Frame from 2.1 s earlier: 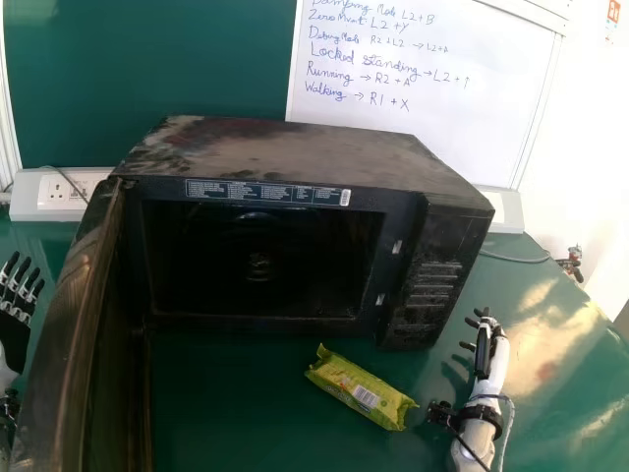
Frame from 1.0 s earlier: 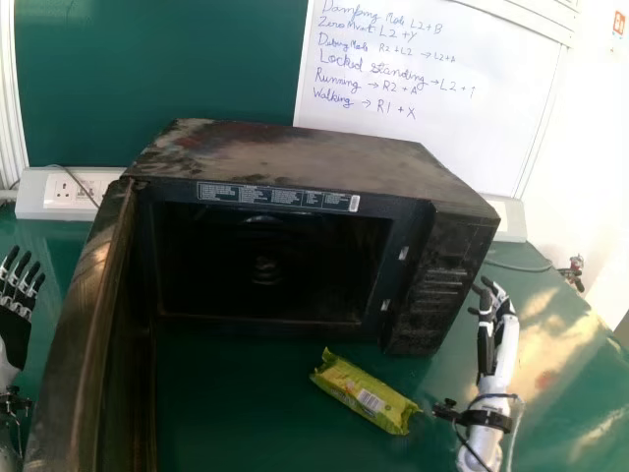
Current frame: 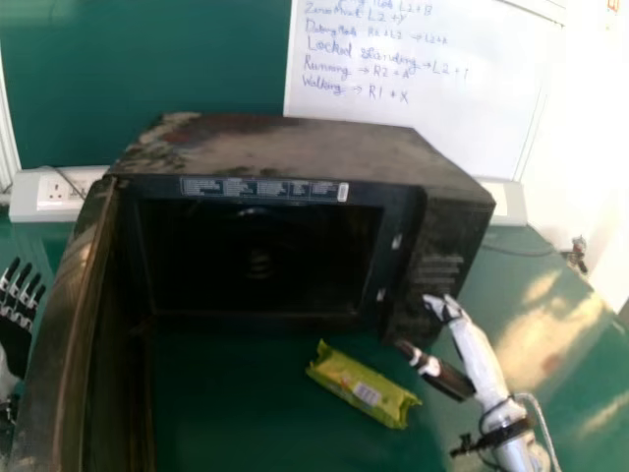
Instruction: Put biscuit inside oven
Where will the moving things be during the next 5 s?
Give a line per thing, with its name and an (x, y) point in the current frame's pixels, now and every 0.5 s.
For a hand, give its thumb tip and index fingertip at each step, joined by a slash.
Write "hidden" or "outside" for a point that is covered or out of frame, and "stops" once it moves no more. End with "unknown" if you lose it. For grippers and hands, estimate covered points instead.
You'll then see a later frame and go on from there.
right robot hand: (397, 342)/(424, 297) (369, 362)/(396, 318) (362, 379)/(390, 340) (353, 395)/(380, 358) (339, 409)/(370, 365) (332, 413)/(363, 366) (331, 413)/(360, 366) (328, 414)/(357, 361) (316, 418)/(345, 357) (328, 409)/(343, 360) (334, 412)/(353, 367)

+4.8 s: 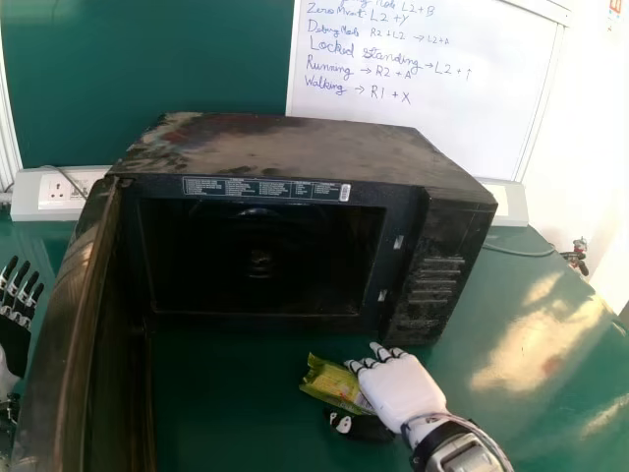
green biscuit packet: (354, 390) (354, 390) (354, 379) (347, 370) (343, 347) (327, 330) (309, 317) (295, 304) (289, 295) (281, 282) (278, 274)
right robot hand: (325, 411)/(344, 364) (347, 413)/(366, 372) (351, 402)/(372, 374) (345, 394)/(368, 365) (342, 375)/(367, 341) (327, 359)/(351, 324) (310, 346)/(333, 309) (296, 333)/(317, 296) (289, 323)/(311, 288) (282, 310)/(303, 275) (279, 302)/(299, 267)

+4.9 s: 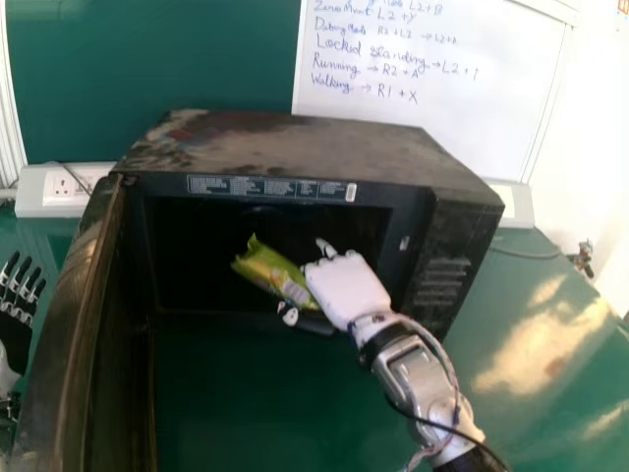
green biscuit packet: (279, 276) (272, 266) (264, 256) (262, 250) (264, 248) (265, 258) (266, 269) (265, 275) stops
right robot hand: (280, 304)/(301, 269) (272, 293)/(292, 260) (265, 282)/(284, 250) (262, 276)/(281, 245) (264, 273)/(284, 242) (262, 276)/(287, 240) (258, 280)/(289, 238) (256, 285)/(284, 236) (272, 302)/(298, 249) (281, 320)/(310, 265) (290, 335)/(323, 282)

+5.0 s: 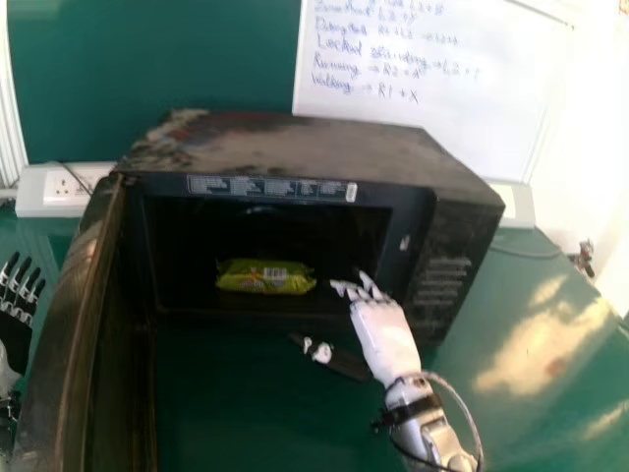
black microwave oven door: (91, 348) (91, 348) (100, 350) (100, 350) (100, 350) (100, 350) (97, 350) (97, 350) (98, 350) (120, 352) (239, 332)
left robot hand: (0, 310)/(18, 251) (0, 310)/(18, 251) (0, 307)/(21, 248) (0, 307)/(20, 248) (0, 308)/(18, 249) (0, 308)/(17, 249) (0, 307)/(18, 249) (0, 303)/(36, 248) (0, 297)/(64, 249) (1, 289)/(81, 246) (14, 290)/(96, 250)
right robot hand: (290, 335)/(323, 282) (327, 328)/(352, 282) (357, 319)/(371, 283) (412, 300)/(420, 280) (460, 289)/(460, 280) (477, 307)/(468, 289) (490, 315)/(476, 288) stops

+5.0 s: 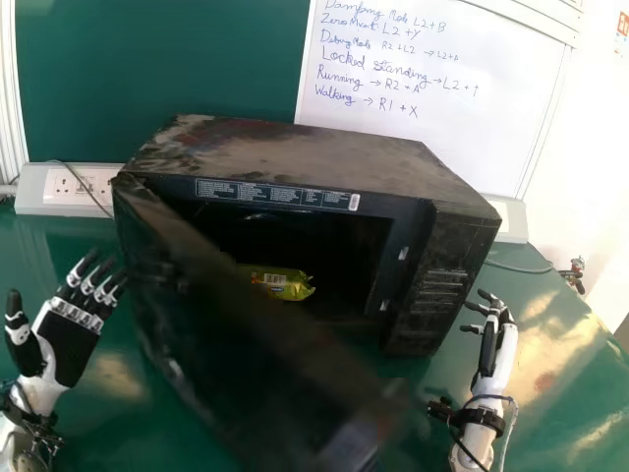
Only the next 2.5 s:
black microwave oven door: (239, 332) (272, 278) (270, 277) (268, 274) (262, 272) (262, 272)
left robot hand: (14, 290)/(96, 250) (56, 295)/(141, 262) (69, 292)/(146, 262) (72, 291)/(146, 262) (34, 285)/(106, 255) (0, 300)/(33, 249)

